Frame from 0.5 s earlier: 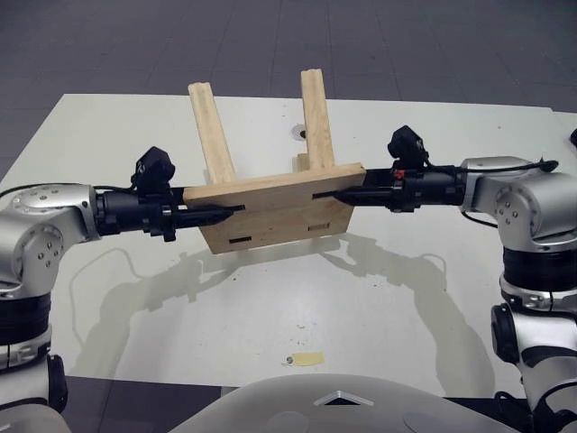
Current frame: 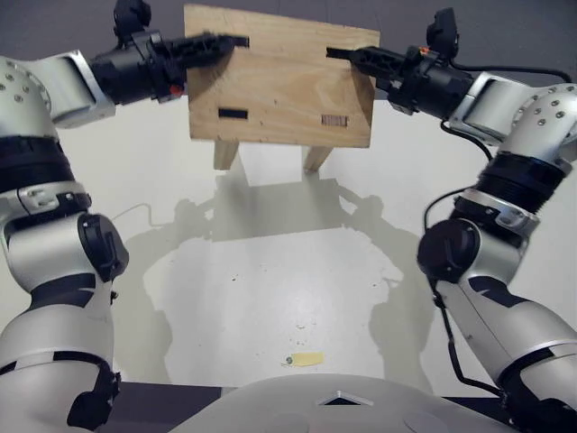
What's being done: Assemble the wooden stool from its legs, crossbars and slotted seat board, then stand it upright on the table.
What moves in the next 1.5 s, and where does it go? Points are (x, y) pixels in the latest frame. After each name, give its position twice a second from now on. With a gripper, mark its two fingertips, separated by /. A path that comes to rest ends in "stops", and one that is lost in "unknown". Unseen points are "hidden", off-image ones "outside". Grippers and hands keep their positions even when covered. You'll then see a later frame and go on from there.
wooden stool: (279, 92) (243, 79) (248, 88) (251, 88)
left gripper: (237, 41)/(231, 54) (183, 1)/(184, 18) (179, 18)/(183, 58) outside
right gripper: (350, 56)/(348, 69) (312, 41)/(307, 59) (302, 6)/(300, 38) outside

